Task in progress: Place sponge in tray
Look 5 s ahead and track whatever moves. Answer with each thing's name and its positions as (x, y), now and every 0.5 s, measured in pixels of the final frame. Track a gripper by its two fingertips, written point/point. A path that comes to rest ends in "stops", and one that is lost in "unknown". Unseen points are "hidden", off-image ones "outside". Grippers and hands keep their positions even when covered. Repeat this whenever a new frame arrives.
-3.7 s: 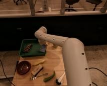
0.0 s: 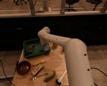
blue-gray sponge: (46, 47) (46, 47) (45, 47) (44, 47) (43, 48) stops
robot's right gripper: (45, 46)/(44, 46) (45, 46)/(44, 46) (44, 45)/(43, 46) (45, 45)/(40, 47) (46, 44)/(38, 47) (46, 43)/(37, 47) (46, 43)/(37, 47) stops

